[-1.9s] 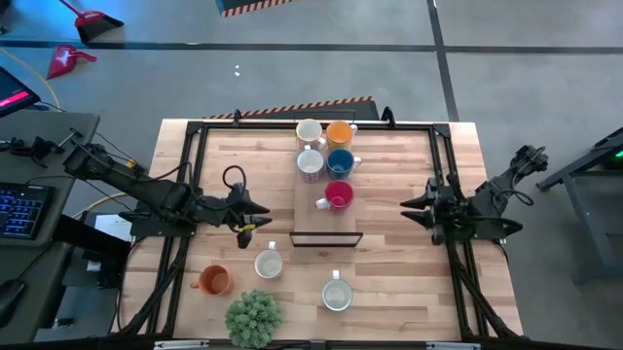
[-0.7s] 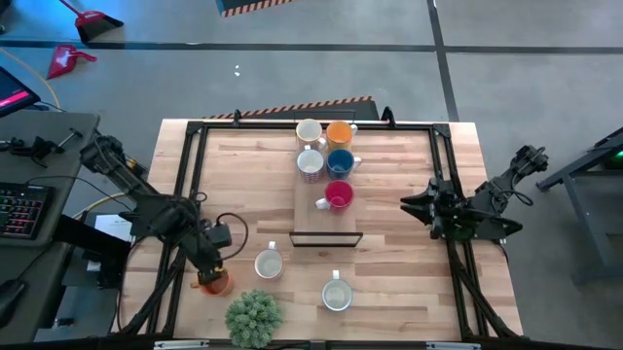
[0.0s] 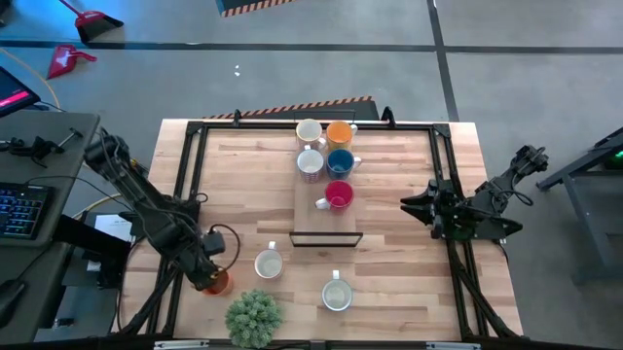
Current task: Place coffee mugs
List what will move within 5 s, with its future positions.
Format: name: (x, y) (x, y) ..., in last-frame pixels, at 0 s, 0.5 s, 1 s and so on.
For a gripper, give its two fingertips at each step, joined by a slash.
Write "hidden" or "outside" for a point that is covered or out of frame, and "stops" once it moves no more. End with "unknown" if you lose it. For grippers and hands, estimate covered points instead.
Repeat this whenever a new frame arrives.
terracotta mug: (214, 281) (214, 281) (216, 272) (231, 238) (254, 203) (278, 193) (285, 194) (292, 194) (296, 195) (299, 196) (302, 196)
robot's left gripper: (209, 262)/(211, 270) (213, 264)/(216, 272) (215, 259)/(215, 260) (230, 229)/(230, 229) (255, 194)/(255, 194) (283, 184)/(283, 184) (293, 184)/(293, 184) (296, 184)/(296, 184) (300, 185)/(300, 185) stops

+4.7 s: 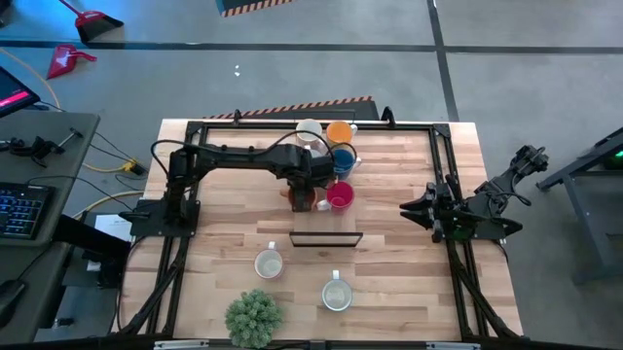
robot's left gripper: (304, 187)/(304, 187) (305, 185)/(305, 186) (308, 183)/(308, 186) (305, 177)/(305, 184) (307, 172)/(308, 179) (284, 172)/(285, 179) (244, 187)/(246, 194) (229, 221)/(231, 228) (251, 230)/(253, 237) (269, 213)/(271, 220) (272, 212)/(273, 220)

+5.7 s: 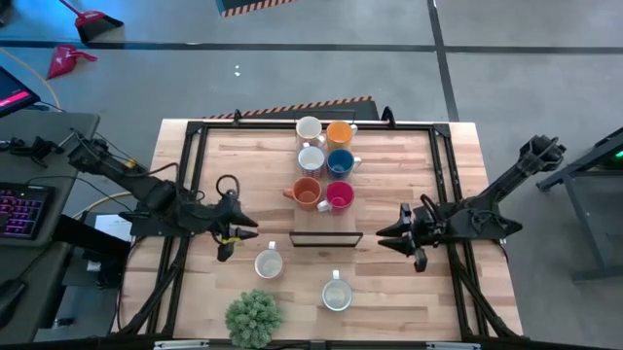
white mug: (269, 263) (269, 263) (269, 263) (269, 263) (269, 263) (268, 263) (267, 254) (272, 237) (279, 219) (288, 214) (299, 217)
robot's left gripper: (258, 226)/(259, 234) (264, 242)/(264, 249) (262, 242)/(262, 250) (263, 246)/(264, 254) (265, 251)/(266, 258) (267, 250)/(268, 256) (269, 247)/(269, 247) (267, 214)/(267, 215) (277, 198)/(277, 199) (289, 204)/(290, 205) (293, 207)/(293, 207)

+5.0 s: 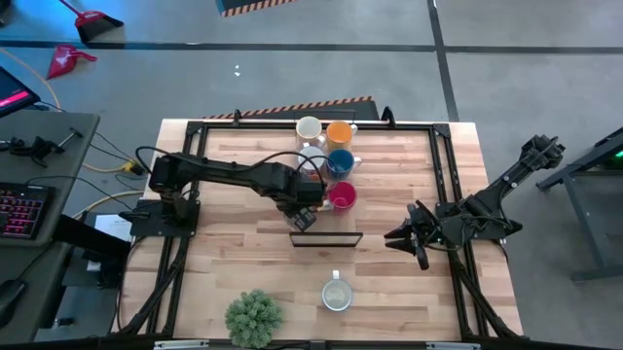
robot's left gripper: (293, 207)/(293, 207) (294, 211)/(295, 211) (298, 213)/(298, 213) (299, 214)/(299, 214) stops

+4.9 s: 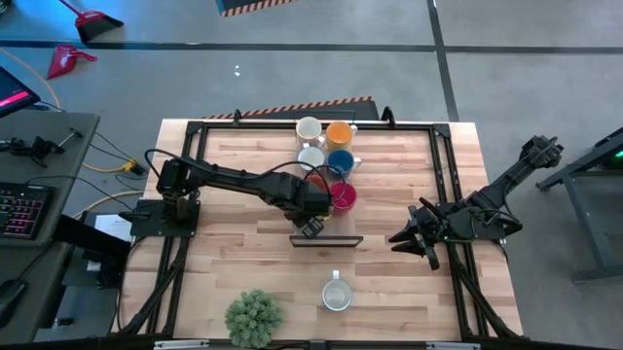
robot's left gripper: (297, 214)/(300, 218) (295, 215)/(301, 222) (298, 213)/(304, 220) (298, 213)/(304, 220) (288, 193)/(294, 200) (249, 187)/(254, 196) (233, 197)/(238, 206) (237, 194)/(242, 203) stops
robot's right gripper: (391, 249)/(390, 243) (391, 249)/(390, 243) (391, 249)/(390, 243) (391, 249)/(390, 243) (391, 249)/(389, 242) (386, 236)/(385, 229) (384, 252)/(380, 244) (354, 273)/(353, 263) (339, 291)/(339, 282) (342, 281)/(343, 274) (342, 288)/(344, 280)

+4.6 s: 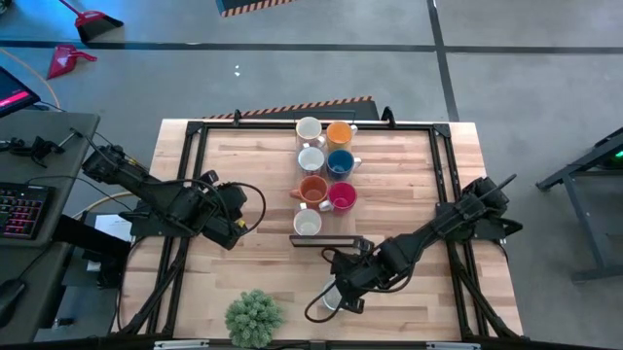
pale grey-green mug: (337, 294) (337, 294) (337, 294) (337, 294) (337, 294) (336, 293) (335, 292) (330, 290) (323, 288) hidden hidden
robot's right gripper: (343, 281)/(345, 274) (340, 286)/(342, 279) (333, 289)/(331, 281) (331, 284)/(329, 277) (329, 291)/(326, 284) (329, 292)/(326, 284) (325, 292)/(322, 285) (320, 283)/(320, 283) (309, 279)/(309, 279) (322, 251)/(322, 251) (337, 213)/(337, 213)

